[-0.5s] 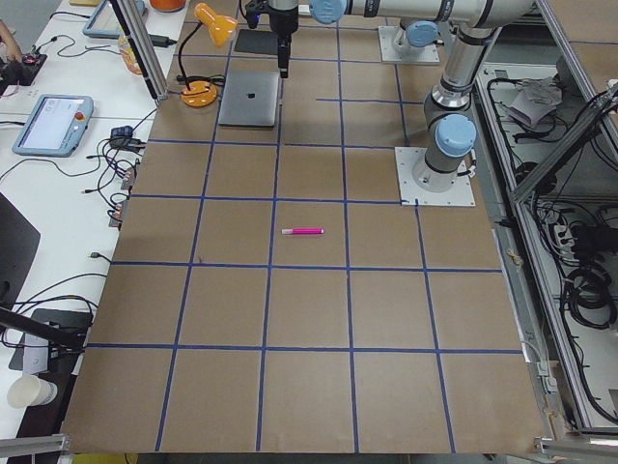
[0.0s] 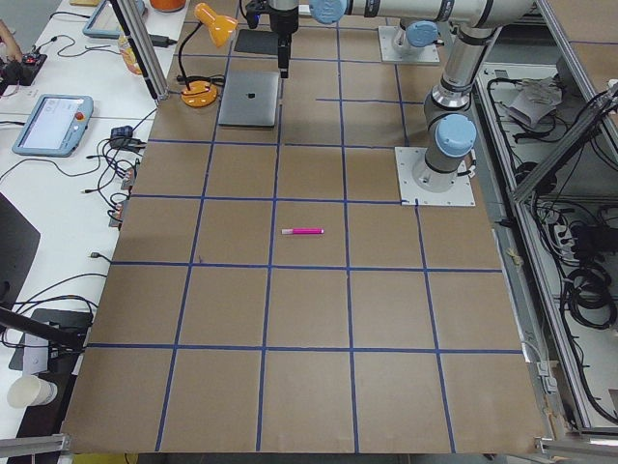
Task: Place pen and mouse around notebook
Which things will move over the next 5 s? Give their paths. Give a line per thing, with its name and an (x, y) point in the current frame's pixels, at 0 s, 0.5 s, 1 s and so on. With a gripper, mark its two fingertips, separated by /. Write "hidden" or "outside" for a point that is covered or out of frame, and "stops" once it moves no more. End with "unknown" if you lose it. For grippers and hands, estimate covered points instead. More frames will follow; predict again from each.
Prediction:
pink pen: (302, 231) (302, 231) (302, 231) (302, 231) (302, 231) (302, 231) (302, 229) (302, 217) (302, 198) (306, 162) (311, 125)
right gripper: (284, 78)/(284, 71) (284, 114)/(284, 105) (284, 149)/(284, 139) (291, 183)/(291, 172) (297, 217)/(297, 205) (301, 238)/(301, 227) (301, 234)/(301, 227) (302, 220)/(301, 214) (302, 201)/(301, 195) (306, 163)/(307, 160) (309, 125)/(314, 125)

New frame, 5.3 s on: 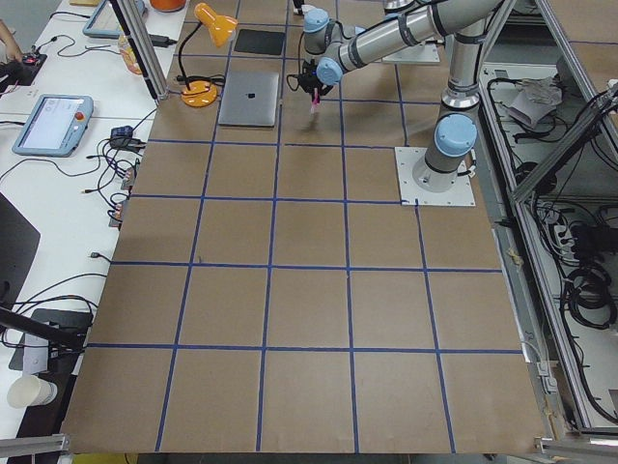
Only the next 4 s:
white computer mouse: (305, 10) (297, 7) (288, 5) (274, 19) (268, 27) (261, 35) stops
right gripper: (312, 100)/(319, 101) (310, 97)/(317, 98) (308, 94)/(316, 95) (299, 93)/(318, 94) (299, 90)/(310, 87) (299, 87)/(303, 80) (297, 83)/(298, 74) (295, 79)/(296, 71) (293, 76)/(294, 68)
left gripper: (298, 14)/(300, 6) (290, 11)/(293, 3) (281, 10)/(285, 2) (267, 23)/(272, 16) (261, 30)/(268, 24) (255, 37)/(264, 31) (251, 36)/(265, 33) (249, 32)/(268, 31) outside

